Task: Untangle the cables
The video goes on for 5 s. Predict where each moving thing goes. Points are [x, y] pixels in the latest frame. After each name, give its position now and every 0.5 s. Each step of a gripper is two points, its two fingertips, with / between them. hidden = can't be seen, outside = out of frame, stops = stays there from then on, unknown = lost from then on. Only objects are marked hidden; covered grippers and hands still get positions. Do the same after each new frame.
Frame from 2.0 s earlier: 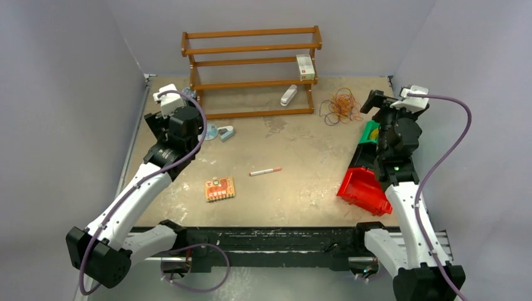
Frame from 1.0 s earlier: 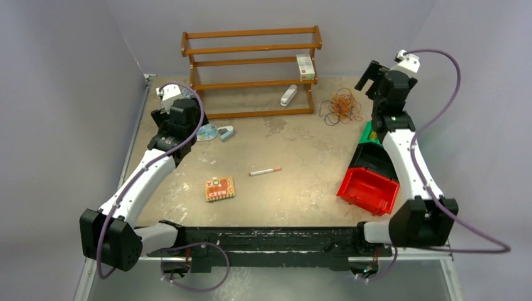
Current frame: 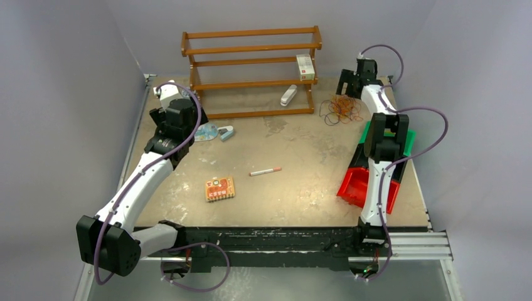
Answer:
orange cable tangle: [344, 106] [344, 109] [337, 116] [318, 133] [290, 153] [273, 162] stops
thin dark purple cable: [332, 112] [332, 113] [324, 121] [306, 137] [280, 160] [264, 172] stops
white pen with orange cap: [265, 171] [265, 171] [265, 171] [264, 172] [258, 173] [248, 181] stops
robot's left gripper: [172, 121]/[197, 111] [172, 120]/[198, 110] [173, 120]/[198, 110] [173, 120]/[198, 110] [174, 120]/[199, 110] [173, 119]/[198, 110] [185, 115]/[211, 108] [212, 127]/[233, 122] [210, 119]/[231, 116] stops
robot's right gripper: [339, 92]/[359, 96] [338, 94]/[353, 96] [337, 106]/[345, 107] [314, 121]/[319, 121] [286, 140]/[292, 139] [263, 147]/[275, 145] [272, 133]/[290, 130] [289, 130]/[306, 130] [344, 116]/[364, 126] [358, 116]/[376, 127] [352, 124]/[371, 133]

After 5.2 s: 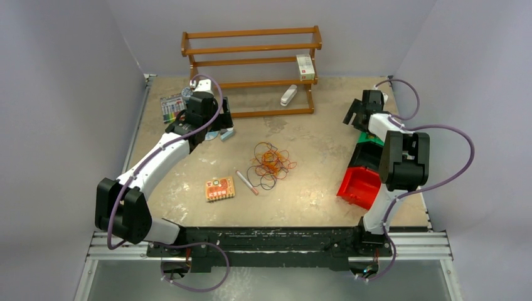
joined green, black and red bins: [375, 164] [367, 160] [353, 154] [342, 155] [338, 156] stops
coiled yellow cable: hidden [371, 135] [347, 128] [326, 131] [318, 133] [316, 133] stops
robot's right gripper: [349, 123]/[368, 131] [335, 123]/[354, 127] [311, 127]/[330, 127] [292, 139]/[309, 133] [287, 141]/[303, 133] [327, 118]/[347, 130] [348, 141]/[363, 161] [357, 134]/[373, 152] [356, 136]/[372, 154] [354, 133]/[370, 150] [350, 122]/[367, 137]

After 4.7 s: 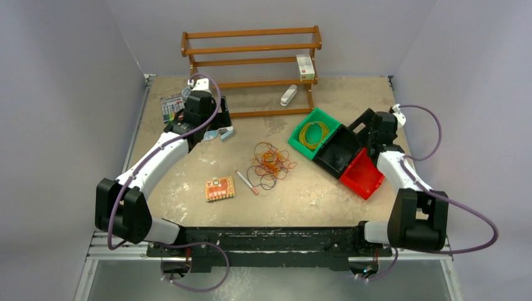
joined green, black and red bins: [338, 153] [338, 153] [337, 152] [337, 149] [337, 143] [337, 142] [337, 142] [337, 142] [337, 139] stops
robot's left gripper: [207, 121]/[229, 117] [207, 121]/[228, 117] [207, 121]/[229, 117] [208, 121]/[229, 118] [208, 121]/[229, 118] [208, 121]/[230, 118] [213, 123]/[235, 119] [212, 122]/[234, 119] [211, 122]/[233, 118] [211, 122]/[234, 118] [218, 125]/[239, 122]
robot's right gripper: [352, 125]/[368, 141] [354, 121]/[371, 136] [356, 135]/[372, 152] [347, 132]/[363, 147] [343, 120]/[359, 132] [355, 108]/[375, 119] [317, 118]/[338, 123] [313, 120]/[333, 126] [310, 116]/[329, 121] [311, 108]/[331, 111] [315, 112]/[336, 113]

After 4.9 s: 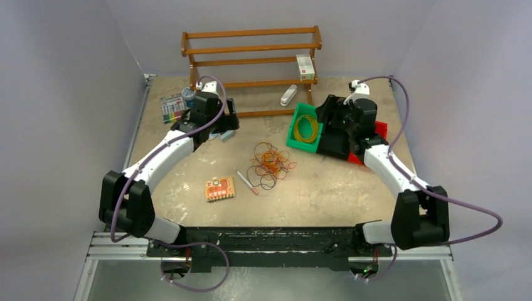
thin dark purple cable: [263, 172] [263, 172] [263, 172] [263, 172] [263, 169] [263, 166] [261, 158] [259, 152] [257, 146] [256, 140] [254, 129]
robot's left gripper: [217, 125]/[238, 121] [232, 137]/[249, 136] [235, 160]/[246, 160] [243, 165]/[252, 165] [246, 168]/[253, 169] [249, 170]/[251, 170] [248, 145]/[249, 145] [249, 134]/[250, 134] [250, 125]/[251, 125] [250, 119]/[251, 120] [249, 98]/[250, 98]
robot's right gripper: [317, 109]/[338, 111] [295, 130]/[312, 129] [289, 136]/[305, 135] [288, 139]/[303, 138] [288, 139]/[303, 138] [288, 138]/[304, 138] [298, 122]/[317, 122] [283, 127]/[299, 117] [258, 139]/[271, 126] [250, 134]/[262, 122] [249, 141]/[260, 129]

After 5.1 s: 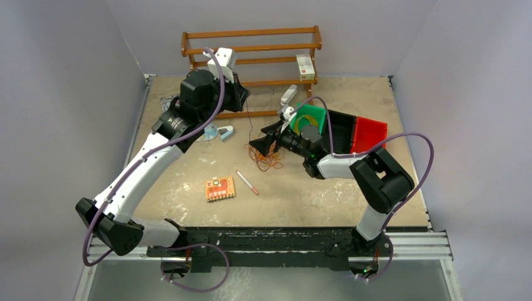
thin dark purple cable: [254, 126] [253, 110] [246, 95] [240, 85] [234, 84] [236, 83] [238, 80] [233, 73] [230, 70] [234, 73] [273, 77]
robot's left gripper: [248, 91]/[249, 91] [247, 68]/[248, 68] [235, 38]/[236, 38] [207, 8]/[209, 8] outside outside outside outside outside [190, 8]/[192, 8] [245, 53]/[246, 52]
robot's right gripper: [249, 141]/[260, 130] [248, 148]/[258, 138] [248, 151]/[257, 143] [250, 153]/[258, 145] [251, 155]/[258, 149] [252, 149]/[260, 140] [251, 145]/[259, 131] [250, 136]/[250, 136] [259, 81]/[259, 81] [265, 88]/[265, 88] [312, 93]/[312, 93]

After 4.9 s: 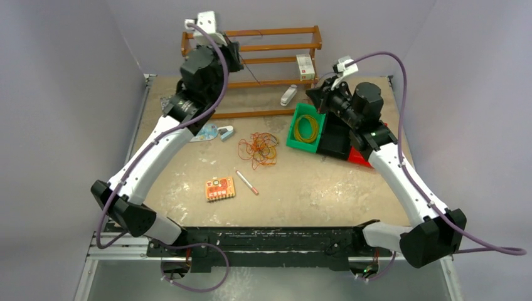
thin dark purple cable: [268, 75] [308, 94] [338, 119] [338, 129] [337, 131] stops
robot's left gripper: [237, 43]/[238, 43] [285, 87]/[286, 87] [327, 102]/[327, 102] [331, 114]/[332, 114] [330, 115]/[331, 116] [323, 116]/[324, 117] [322, 117]/[323, 117] [321, 117]/[322, 117] [330, 112]/[331, 112] [329, 126]/[332, 127] [323, 117]/[333, 121]
robot's right gripper: [307, 90]/[307, 90] [340, 101]/[340, 101] [354, 111]/[354, 111] [356, 117]/[356, 117] [349, 114]/[349, 114] [336, 119]/[336, 119] [335, 123]/[336, 123] [336, 116]/[346, 117] [352, 110]/[366, 112] [354, 115]/[368, 118] [352, 116]/[366, 119]

